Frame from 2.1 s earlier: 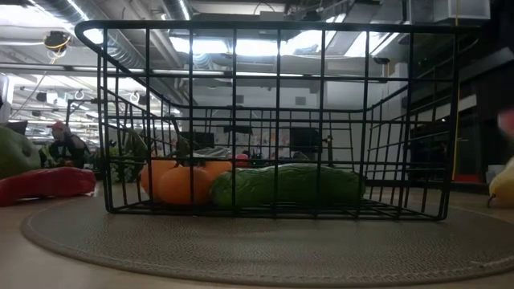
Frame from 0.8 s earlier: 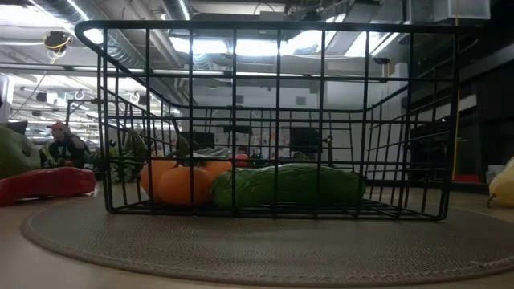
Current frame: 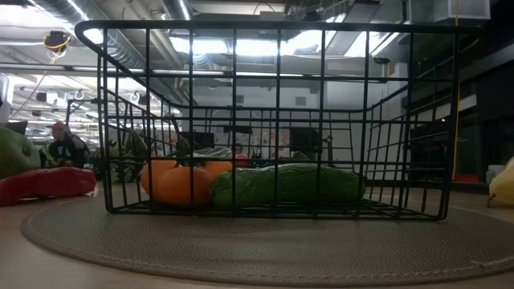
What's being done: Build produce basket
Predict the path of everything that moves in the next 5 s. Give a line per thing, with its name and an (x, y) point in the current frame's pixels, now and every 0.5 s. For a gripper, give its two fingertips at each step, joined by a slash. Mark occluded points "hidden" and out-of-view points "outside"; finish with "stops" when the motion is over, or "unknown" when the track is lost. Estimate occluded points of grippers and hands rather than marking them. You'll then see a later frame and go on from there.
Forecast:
glossy red chili pepper: hidden hidden (254, 122) (263, 153) stops
robot's right gripper: outside outside outside outside (411, 21)/(417, 34) (485, 121)/(474, 125) (444, 148)/(429, 153) (459, 182)/(439, 179) (481, 200)/(456, 193) (501, 211)/(484, 206) (480, 157)/(480, 157)

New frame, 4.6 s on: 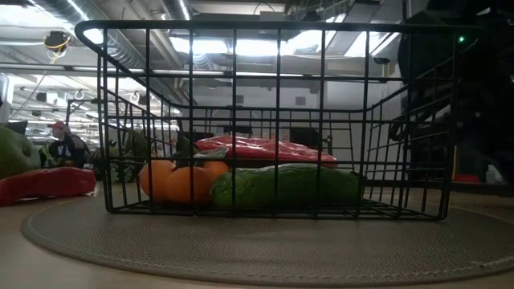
glossy red chili pepper: (263, 153) (263, 153) (263, 153) (263, 153) (263, 153) (263, 153) (263, 153) (263, 154) (261, 159) (259, 164) (259, 165)
yellow squash: hidden hidden hidden hidden hidden hidden hidden (266, 29) (252, 71) (238, 112) (232, 128)
robot's right gripper: (502, 210)/(494, 208) (453, 128)/(453, 128) (339, 9)/(339, 9) outside outside outside outside outside outside outside outside

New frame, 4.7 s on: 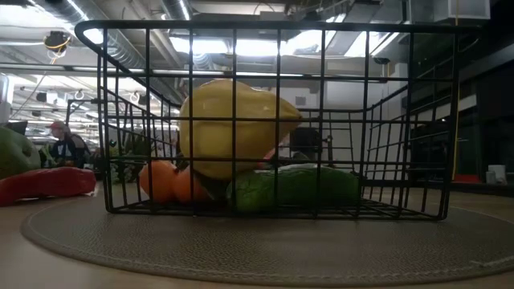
green pear: (11, 157) (24, 159) (36, 161) (45, 162) (48, 163) (51, 163) (51, 163) (51, 163) (51, 163) (48, 162) (42, 161)
robot's left gripper: outside outside outside (34, 145)/(44, 143) outside outside outside outside outside outside outside
robot's right gripper: outside/(284, 1) outside outside outside outside outside outside/(288, 3) outside/(291, 6) outside/(294, 2) outside/(296, 4) outside/(298, 5)

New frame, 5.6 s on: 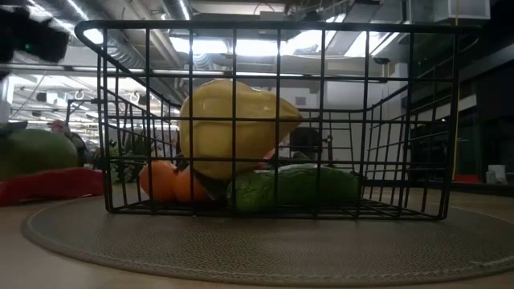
green pear: (35, 160) (4, 157) hidden (13, 160) hidden (10, 160) stops
dark red chili pepper: (51, 185) (58, 185) (62, 185) (69, 185) stops
robot's left gripper: outside (16, 52)/(16, 52) outside outside outside outside outside outside outside outside outside
robot's right gripper: (315, 5)/(320, 14) (332, 17)/(338, 23) (333, 18)/(339, 23) (333, 18)/(340, 23) (333, 18)/(340, 24) (324, 12)/(332, 20) (322, 10)/(330, 19) (316, 6)/(326, 16) (310, 1)/(320, 13) outside/(316, 11) outside/(315, 10)

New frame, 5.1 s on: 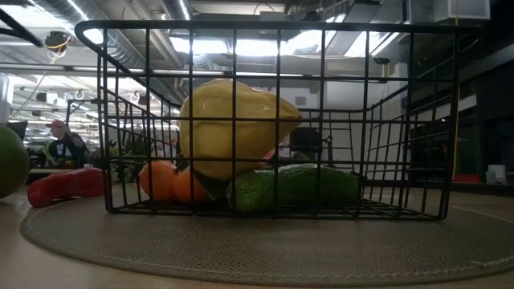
green pear: (7, 161) (7, 161) (7, 161) (7, 161) (7, 160) (9, 160) (11, 146) (67, 49) (153, 3) (237, 3) (289, 30)
robot's right gripper: outside/(315, 10) outside/(311, 7) outside/(311, 7) outside/(311, 6) outside/(311, 6) outside/(311, 6) outside/(312, 6) outside/(308, 3) outside outside outside

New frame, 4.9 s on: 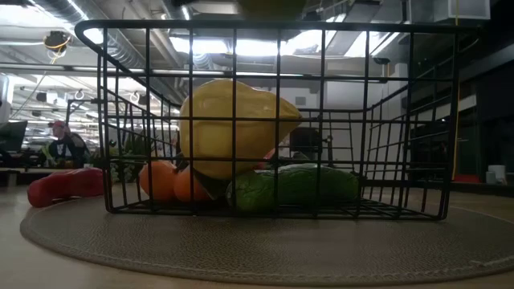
glossy red chili pepper: (259, 165) (253, 175) stops
green pear: (271, 5) (358, 133) (374, 158) stops
dark red chili pepper: (67, 185) (67, 185) (67, 185) (67, 185) (67, 185) (67, 185) (67, 185) (70, 185) (76, 185) (64, 184) (51, 182)
robot's left gripper: outside (244, 16)/(246, 2) (128, 19)/(129, 7) (15, 10)/(15, 3) outside (20, 126)/(29, 113) (35, 167)/(58, 149) (68, 168)/(97, 146) (60, 201)/(90, 186) (29, 208)/(61, 199) outside/(7, 192)

